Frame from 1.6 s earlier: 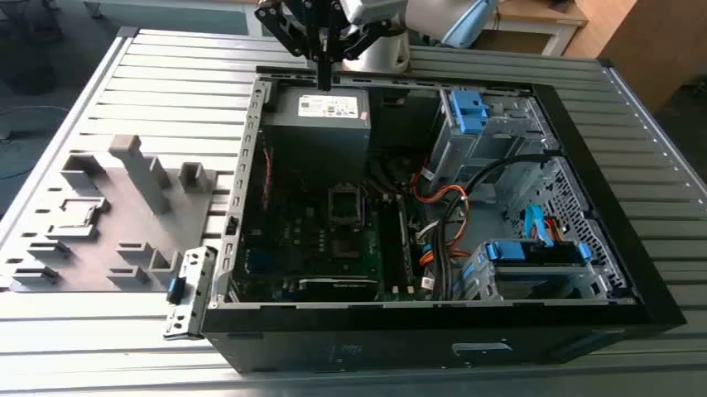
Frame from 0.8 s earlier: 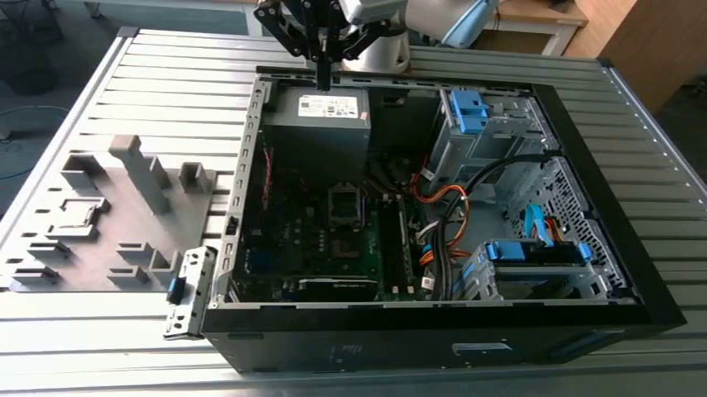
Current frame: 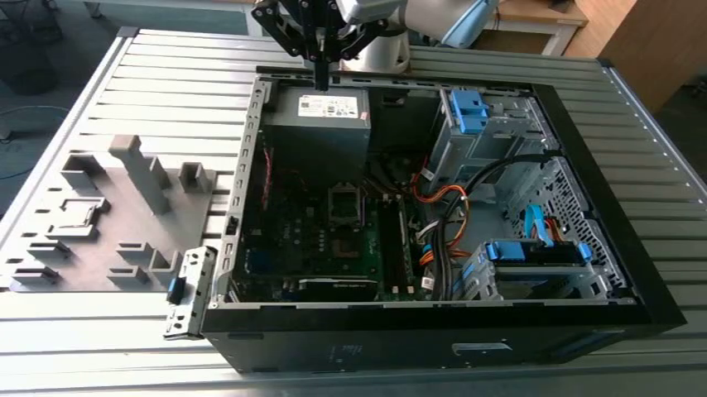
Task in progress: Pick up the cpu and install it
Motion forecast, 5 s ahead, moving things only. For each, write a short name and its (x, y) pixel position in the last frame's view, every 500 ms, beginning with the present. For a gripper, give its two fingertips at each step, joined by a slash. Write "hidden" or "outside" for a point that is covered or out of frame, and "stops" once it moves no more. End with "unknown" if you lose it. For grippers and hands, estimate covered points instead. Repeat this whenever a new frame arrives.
gripper: (324, 85)/(324, 85) (323, 85)/(322, 85) (320, 85)/(319, 85) (317, 85)/(316, 85) (313, 85)/(313, 85) (308, 84)/(308, 84) (302, 84)/(302, 84) (296, 84)/(296, 84) (289, 84)/(288, 84) (281, 84)/(280, 84) (273, 83)/(273, 83)

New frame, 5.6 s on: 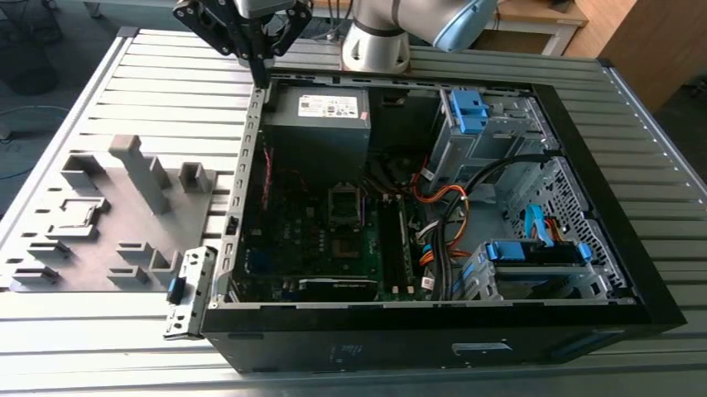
gripper: (265, 83)/(264, 83) (258, 83)/(257, 83) (251, 82)/(250, 82) (243, 82)/(243, 82) (236, 82)/(235, 82) (227, 82)/(227, 82) (218, 82)/(217, 82) (208, 82)/(207, 82) (196, 82)/(196, 82) (184, 82)/(184, 82) (171, 82)/(170, 83)

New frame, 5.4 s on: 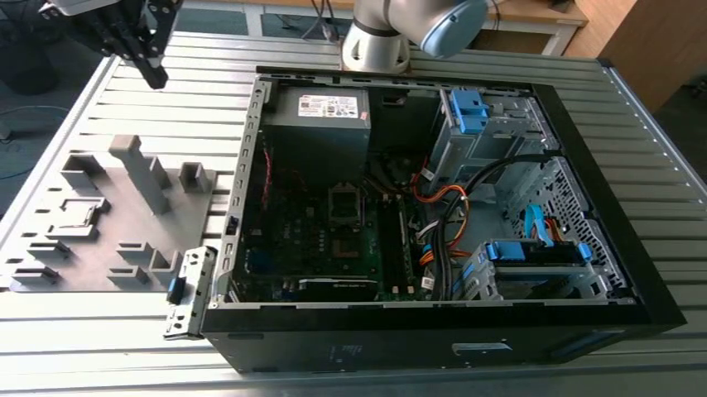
gripper: (159, 83)/(159, 83) (143, 84)/(143, 84) (134, 84)/(133, 84) (133, 84)/(133, 84) (127, 86)/(127, 86) (116, 87)/(116, 87) (107, 88)/(107, 88) (106, 88)/(106, 88) (101, 89)/(100, 89) (93, 92)/(93, 92) (88, 98)/(87, 98)

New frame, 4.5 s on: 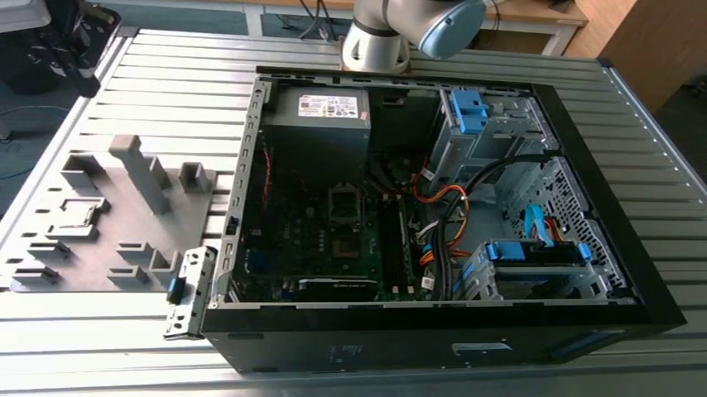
gripper: (93, 92)/(93, 92) (88, 98)/(87, 98) (86, 108)/(85, 108) (85, 121)/(84, 121) (84, 132)/(84, 132) (84, 140)/(83, 140) (82, 145)/(81, 145) (82, 149)/(81, 149) (82, 149)/(81, 149) (85, 153)/(84, 153) (85, 154)/(85, 154)

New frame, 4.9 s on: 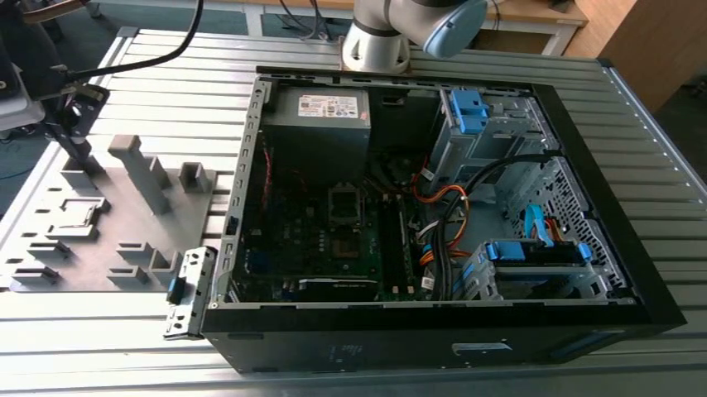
gripper: (85, 154)/(85, 154) (85, 154)/(85, 154) (84, 154)/(84, 154) (81, 155)/(81, 155) (79, 158)/(78, 158) (73, 160)/(73, 160) (70, 163)/(69, 163) (69, 168)/(69, 168) (67, 171)/(67, 171) (66, 175)/(66, 175) (66, 180)/(65, 180)

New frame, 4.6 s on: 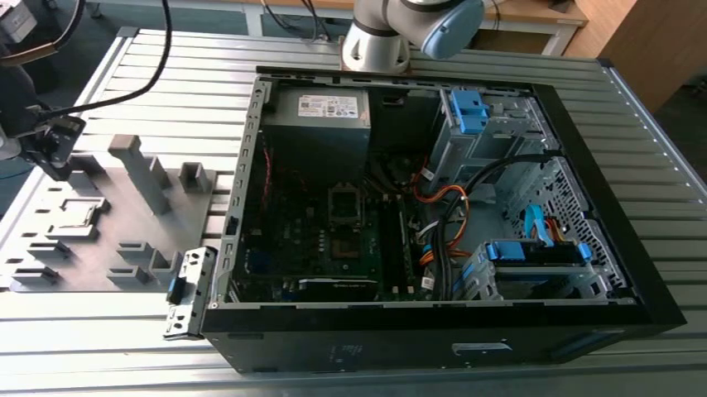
gripper: (66, 176)/(65, 176) (66, 181)/(65, 181) (66, 184)/(66, 184) (66, 184)/(66, 184) (66, 185)/(66, 185) (66, 186)/(66, 186) (66, 190)/(66, 190) (67, 195)/(67, 195) (69, 200)/(69, 200) (72, 204)/(72, 204) (75, 208)/(74, 208)

